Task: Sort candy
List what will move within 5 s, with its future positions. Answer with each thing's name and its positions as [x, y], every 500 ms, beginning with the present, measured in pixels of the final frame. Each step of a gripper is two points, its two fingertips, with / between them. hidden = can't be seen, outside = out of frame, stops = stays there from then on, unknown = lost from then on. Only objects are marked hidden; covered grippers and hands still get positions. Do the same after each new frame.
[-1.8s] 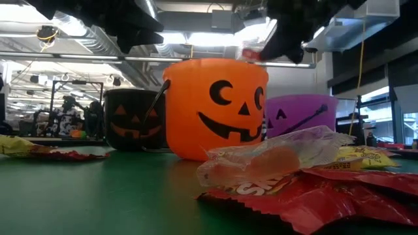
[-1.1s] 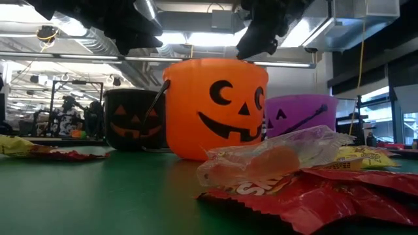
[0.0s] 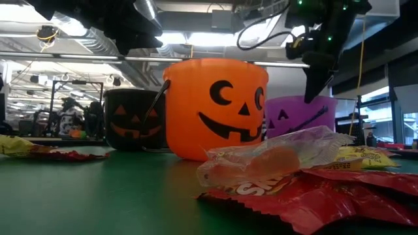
purple pumpkin bucket: [301, 123] [318, 117] [348, 63] [407, 61] [417, 62] hidden hidden hidden hidden hidden hidden
robot's left gripper: [162, 43]/[161, 34] [162, 43]/[161, 34] [162, 43]/[161, 34] [162, 45]/[162, 36] [162, 46]/[164, 37] [162, 46]/[164, 36] [160, 51]/[161, 41] [160, 51]/[161, 41] [161, 46]/[162, 35] [164, 38]/[164, 26] [166, 32]/[166, 19]
robot's right gripper: [305, 99]/[307, 99] [312, 86]/[313, 86] [363, 13]/[363, 14] outside outside outside outside outside outside outside [336, 49]/[336, 56]

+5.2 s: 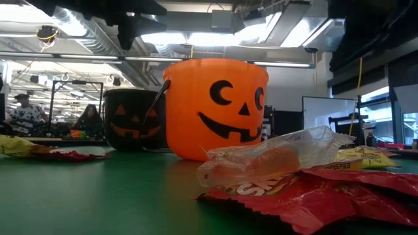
robot's right gripper: [332, 62]/[331, 66] [338, 92]/[340, 93] [351, 115]/[352, 115] [350, 125]/[355, 125] [348, 127]/[354, 127] [347, 136]/[355, 135] [346, 149]/[355, 148] [349, 154]/[356, 153] [352, 151]/[352, 151] [334, 126]/[335, 127] [315, 89]/[315, 89]

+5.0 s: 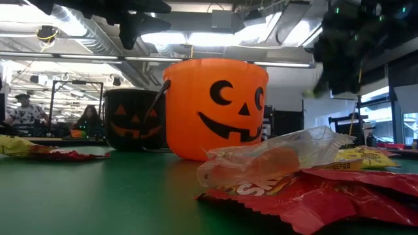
green candy in clear wrapper: [315, 93] [285, 38] [271, 43] [263, 46] [301, 35] [336, 20] [349, 19] hidden hidden [268, 29] [240, 31]
robot's right gripper: [315, 89]/[315, 89] [286, 34]/[286, 35] [273, 41]/[273, 42] [264, 44]/[264, 45] [327, 31]/[326, 33] [346, 14]/[345, 16] [348, 16]/[347, 18] outside outside [284, 28]/[284, 30] [240, 17]/[240, 18]

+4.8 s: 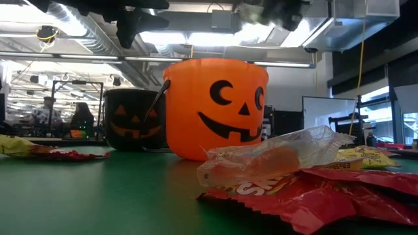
green candy in clear wrapper: [251, 14] [229, 48] hidden hidden hidden hidden hidden hidden hidden hidden hidden
robot's left gripper: [169, 21]/[168, 6] [169, 22]/[168, 6] [169, 21]/[167, 5] [168, 23]/[167, 8] [168, 25]/[168, 11] [168, 25]/[168, 12] [168, 25]/[168, 12] [173, 47]/[174, 37] [172, 88]/[175, 79] [175, 108]/[179, 98] [193, 89]/[193, 89]
robot's right gripper: [263, 14]/[263, 15] [232, 47]/[233, 48] [248, 49]/[249, 59] [293, 59]/[294, 65] [321, 118]/[330, 118] [315, 134]/[324, 134] [311, 131]/[319, 131] [275, 101]/[281, 106] [262, 88]/[266, 92] stops

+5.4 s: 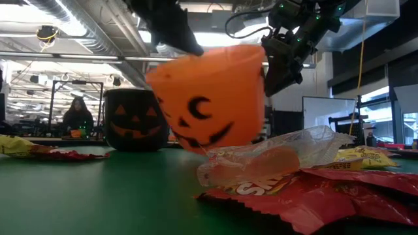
orange pumpkin bucket: [210, 98] [211, 95] [222, 107] [224, 107] [225, 106] [229, 106] [224, 107] [211, 116] [205, 120] stops
robot's left gripper: [202, 53]/[202, 53] [199, 62]/[199, 62] [215, 59]/[215, 59] [214, 61]/[214, 61] [216, 62]/[216, 62] [219, 58]/[219, 58] [219, 59]/[219, 59] [227, 74]/[227, 74] [220, 57]/[220, 57] [204, 65]/[209, 66] [189, 63]/[196, 61]
robot's right gripper: [262, 88]/[266, 92] [260, 87]/[265, 91] [257, 83]/[261, 88] [256, 78]/[260, 84] [255, 25]/[254, 37] [254, 88]/[255, 92] [254, 109]/[258, 109] [256, 117]/[260, 117] [258, 120]/[262, 120] [257, 98]/[261, 102] [265, 41]/[267, 49]

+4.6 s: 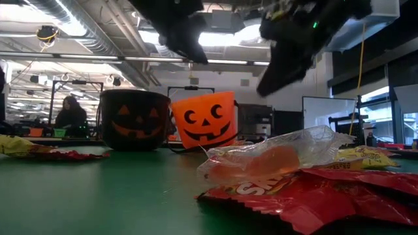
orange pumpkin bucket: [204, 120] [204, 120] [204, 120] [206, 119] [208, 118] [221, 88] [226, 60] [211, 86] [217, 112] [222, 108] [224, 106]
robot's left gripper: [200, 62]/[207, 63] [187, 69]/[194, 66] [186, 95]/[192, 93] [186, 107]/[192, 105] [193, 107]/[194, 107] [211, 69]/[211, 69] [213, 26]/[213, 26] [194, 57]/[194, 57] [197, 92]/[197, 92] [202, 81]/[202, 81] [202, 78]/[202, 78]
robot's right gripper: [258, 88]/[261, 93] [266, 39]/[268, 48] [266, 39]/[268, 48] [267, 40]/[269, 49] [267, 40]/[269, 49] [269, 43]/[272, 51] [286, 22]/[289, 30] [290, 22]/[293, 31] [284, 39]/[288, 45] [264, 61]/[269, 66] [257, 91]/[265, 97]

